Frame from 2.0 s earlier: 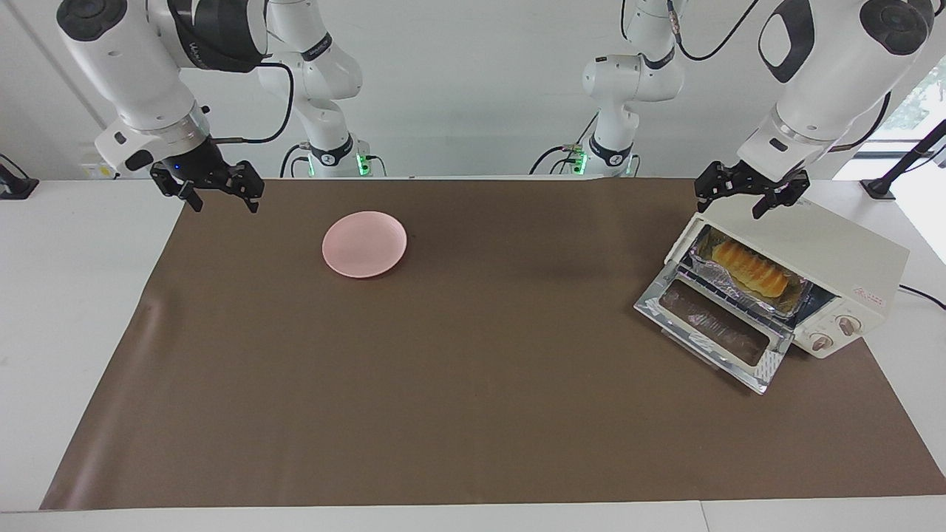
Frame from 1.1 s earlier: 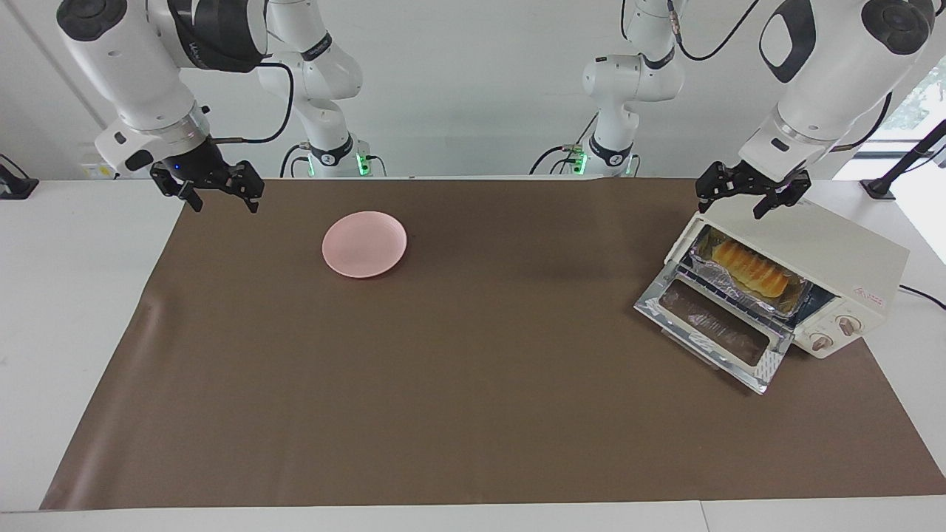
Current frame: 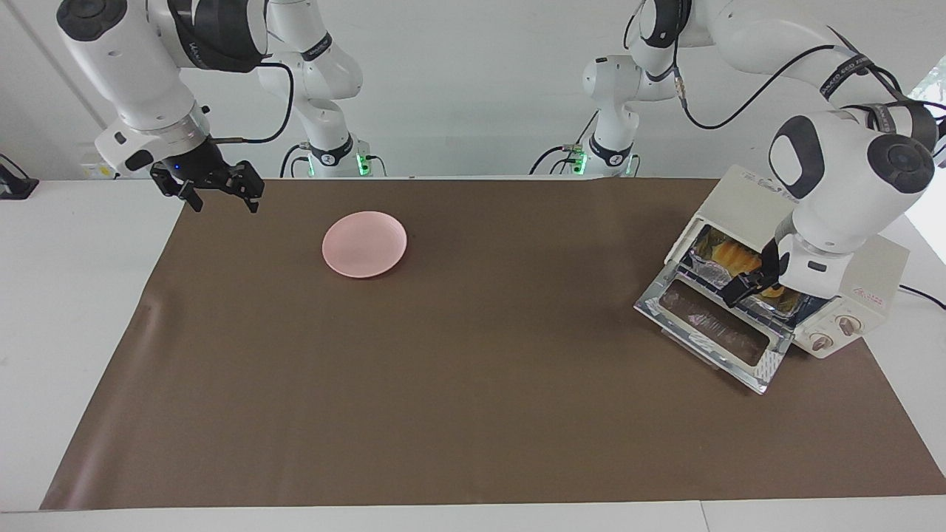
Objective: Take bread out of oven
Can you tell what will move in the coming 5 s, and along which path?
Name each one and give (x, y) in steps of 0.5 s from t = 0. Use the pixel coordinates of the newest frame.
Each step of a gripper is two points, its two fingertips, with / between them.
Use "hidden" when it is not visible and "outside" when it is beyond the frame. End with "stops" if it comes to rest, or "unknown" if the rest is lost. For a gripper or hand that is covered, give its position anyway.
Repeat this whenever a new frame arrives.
ridged golden bread: (749, 269) (749, 269) (749, 269) (749, 269) (749, 269) (716, 278) (634, 299) (539, 300) (480, 301) (458, 300) (458, 307)
foil tray: (746, 275) (746, 275) (746, 275) (746, 275) (746, 274) (713, 280) (632, 297) (536, 296) (475, 297) (451, 297) (451, 304)
robot's left gripper: (731, 302)/(773, 286) (724, 317)/(761, 295) (715, 305)/(749, 283) (716, 307)/(745, 286) (728, 300)/(737, 294) (733, 305)/(734, 305) (622, 308)/(623, 308) (477, 303)/(478, 303) (435, 305)/(436, 305) (419, 303)/(420, 303) (422, 316)/(439, 316)

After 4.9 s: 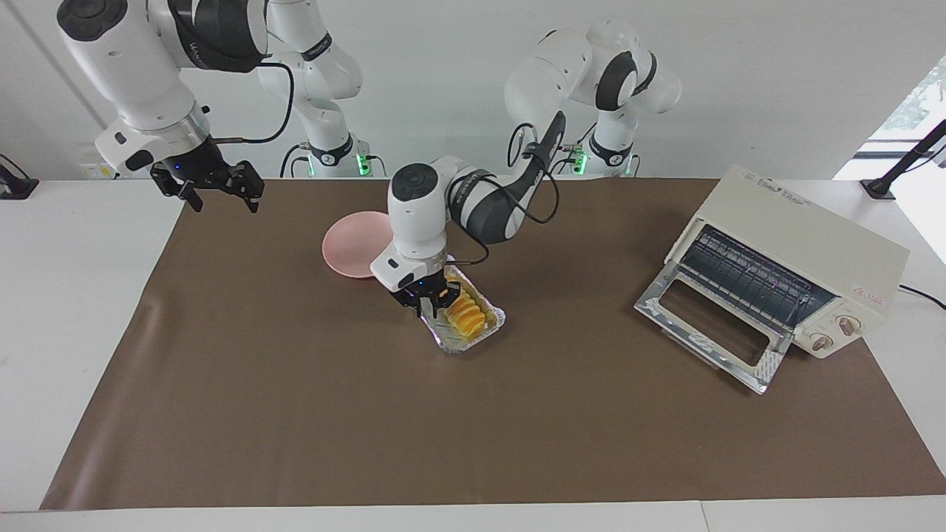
ridged golden bread: (458, 307) (458, 307) (458, 307) (458, 307) (458, 307) (458, 307) (459, 310) (430, 324) (372, 344) (343, 350) (338, 350)
foil tray: (451, 304) (451, 304) (451, 304) (451, 304) (451, 304) (451, 304) (452, 307) (424, 321) (362, 341) (328, 347) (323, 347)
robot's left gripper: (420, 314)/(433, 315) (448, 292)/(495, 289) (564, 275)/(609, 263) (691, 231)/(739, 229) (689, 194)/(738, 194) (687, 182)/(736, 183) (683, 191)/(730, 193) stops
robot's right gripper: (201, 207)/(253, 208) (198, 210)/(250, 211) (296, 245)/(348, 235) (367, 308)/(410, 290) (397, 330)/(435, 314) (403, 333)/(432, 320) (424, 329)/(427, 327) (405, 337)/(406, 337) (328, 355)/(328, 355) (296, 356)/(298, 356) (286, 350)/(320, 345)

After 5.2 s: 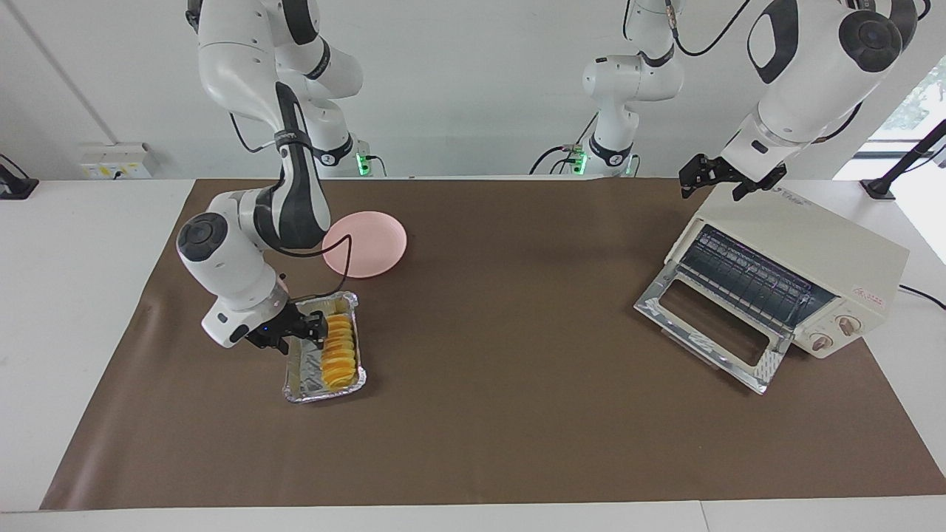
ridged golden bread: (338, 350) (338, 350) (339, 351) (338, 353) (325, 323) (323, 268) (354, 244) (367, 246) stops
robot's right gripper: (292, 349)/(336, 340) (301, 354)/(344, 344) (315, 353)/(356, 342) (329, 352)/(339, 349) (315, 331)/(319, 330) (312, 249)/(317, 248) (356, 237)/(360, 237) (362, 244)/(366, 244) (353, 247)/(374, 244) (294, 232)/(342, 227) (234, 192)/(291, 188)

